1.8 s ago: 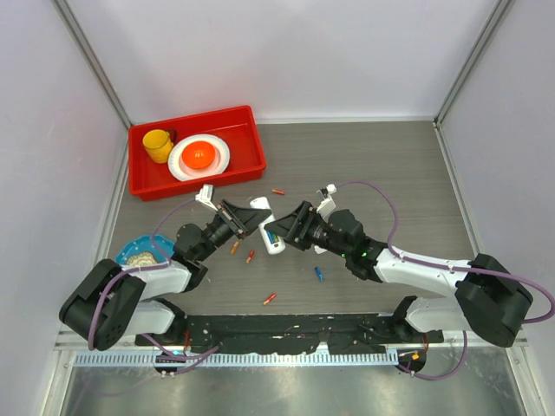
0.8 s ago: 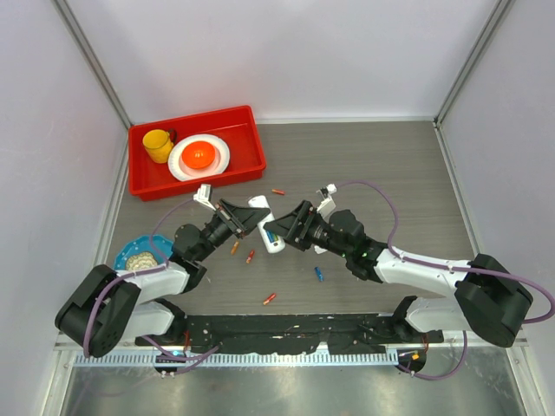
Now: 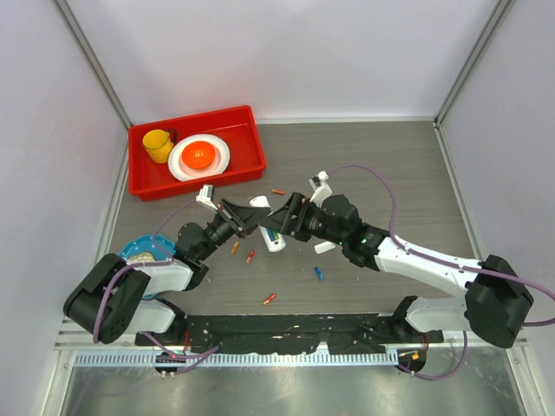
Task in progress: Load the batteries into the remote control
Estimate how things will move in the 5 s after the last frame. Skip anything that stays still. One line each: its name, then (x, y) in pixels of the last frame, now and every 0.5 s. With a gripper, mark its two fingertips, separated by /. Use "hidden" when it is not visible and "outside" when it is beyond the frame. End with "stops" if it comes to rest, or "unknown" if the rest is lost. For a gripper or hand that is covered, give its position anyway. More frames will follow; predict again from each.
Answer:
robot's right gripper: (261, 222)/(277, 228) (272, 222)/(286, 224) (271, 224)/(283, 228) (270, 223)/(280, 226) (269, 225)/(279, 228) (267, 228)/(275, 230) (267, 227)/(276, 230) (273, 223)/(280, 225) stops

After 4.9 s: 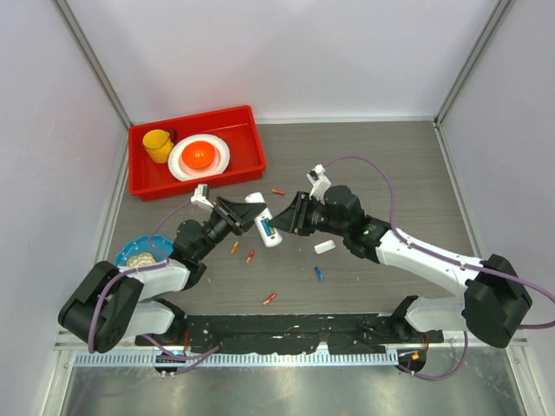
white remote control: (264, 220) (265, 220) (266, 220) (266, 226) (263, 235) (262, 239) stops
white battery cover: (324, 247) (324, 247) (324, 247) (324, 247) (324, 247) (324, 247) (324, 247) hidden (328, 236) (328, 236) hidden
green battery: (270, 227) (271, 227) (272, 228) (271, 233) (269, 243) (268, 246) stops
blue battery: (265, 228) (267, 228) (268, 229) (268, 235) (265, 244) (264, 248) stops
orange battery: (235, 247) (235, 247) (235, 247) (235, 247) (235, 247) (235, 247) hidden hidden hidden hidden (248, 220)
robot's left gripper: (265, 207)/(265, 204) (266, 206)/(266, 203) (268, 207)/(268, 205) (268, 210)/(267, 208) (266, 221)/(266, 218) (264, 225)/(264, 223) stops
robot's right gripper: (271, 223)/(276, 223) (270, 221)/(283, 223) (274, 222)/(286, 225) (306, 195)/(325, 199) (333, 236)/(349, 239) (327, 240)/(338, 240) (325, 250)/(326, 250) (317, 248)/(318, 248) (320, 222)/(320, 222) (314, 222)/(329, 221) (318, 237)/(334, 235)

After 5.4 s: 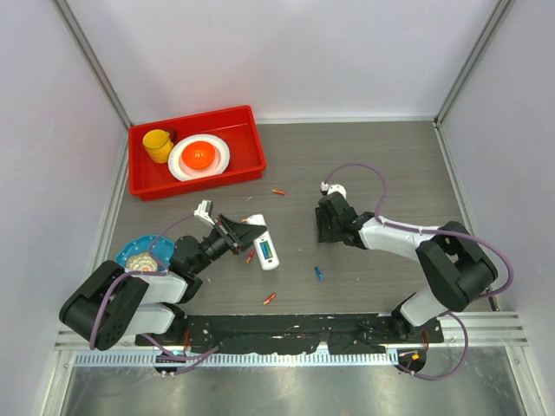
robot's right gripper: (320, 235)/(332, 233) (326, 233)/(330, 232) (324, 234)/(333, 233) (323, 234)/(338, 232) (324, 234)/(339, 232) (323, 236)/(339, 234) (327, 234)/(337, 232) (331, 231)/(335, 231) (336, 231)/(336, 231) (335, 231)/(335, 231) (309, 236)/(309, 236)

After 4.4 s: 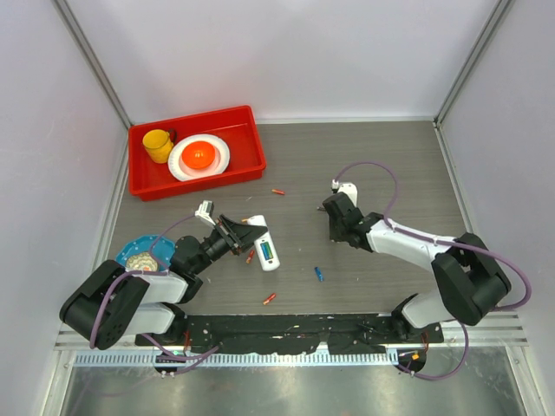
white remote control: (264, 244) (263, 242) (262, 240) (262, 240) (262, 240) (262, 240) (261, 240) (261, 241) (260, 241) (261, 240) (268, 232)
green battery: (269, 251) (268, 249) (268, 248) (268, 248) (268, 248) (267, 248) (266, 248) (266, 249) (266, 250) (267, 248) (274, 239)
blue battery: (265, 252) (264, 250) (264, 249) (264, 249) (264, 249) (263, 250) (263, 250) (262, 250) (262, 250) (263, 249) (270, 240)
robot's left gripper: (266, 230)/(266, 227) (265, 228)/(265, 226) (264, 226)/(264, 224) (264, 227)/(264, 224) (264, 227)/(264, 225) (264, 226)/(263, 224) (263, 226)/(263, 224) (263, 226)/(263, 225) (263, 227)/(263, 225) (263, 227)/(262, 225) (266, 218)/(266, 216)
robot's right gripper: (337, 231)/(337, 231) (310, 232)/(311, 232) (311, 241)/(312, 241) (315, 240)/(322, 244) (306, 223)/(321, 225) (306, 238)/(322, 237) (306, 243)/(322, 241) (305, 243)/(319, 241) (305, 243)/(318, 242) (307, 244)/(316, 243) (311, 228)/(320, 227)

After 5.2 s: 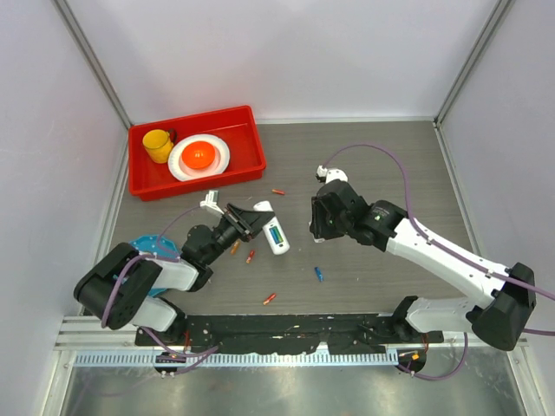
white remote control: (271, 228) (273, 229) (269, 227) (257, 225) (236, 231) stops
white battery cover: (317, 233) (291, 272) (283, 294) (285, 300) (285, 300) (285, 300) (285, 300) (284, 301) hidden hidden hidden
green battery: (277, 235) (280, 236) (276, 234) (265, 231) (246, 238) stops
blue battery: (274, 236) (277, 237) (273, 235) (262, 233) (243, 240) stops
robot's left gripper: (272, 215)/(273, 212) (275, 214)/(276, 211) (272, 218)/(273, 215) (253, 208)/(253, 206) (233, 217)/(233, 216) stops
robot's right gripper: (313, 229)/(322, 227) (302, 241)/(310, 238) (296, 237)/(296, 237) (298, 270)/(308, 265) (267, 298)/(283, 289) (271, 302)/(287, 293) (273, 303)/(290, 294) (275, 304)/(291, 296) (275, 305)/(293, 295) (270, 307)/(288, 297) (272, 309)/(289, 299)

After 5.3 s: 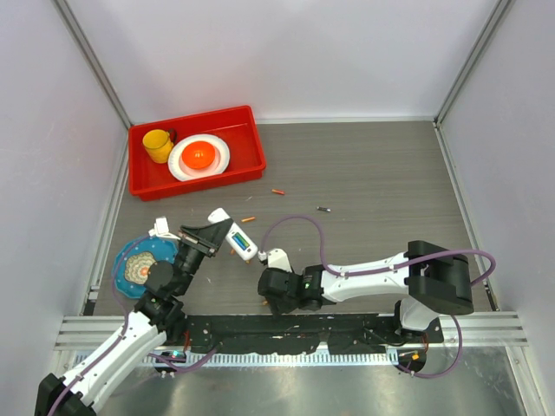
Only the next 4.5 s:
white battery cover: hidden hidden (282, 299) (292, 275) (310, 235) (312, 226) stops
robot's right gripper: (273, 308)/(288, 299) (279, 304)/(291, 297) (285, 299)/(291, 296) (296, 274)/(300, 273) (319, 228)/(322, 227) (316, 224)/(332, 222) (303, 230)/(321, 228) (300, 224)/(317, 221) (297, 225)/(314, 220) (291, 222)/(309, 217)

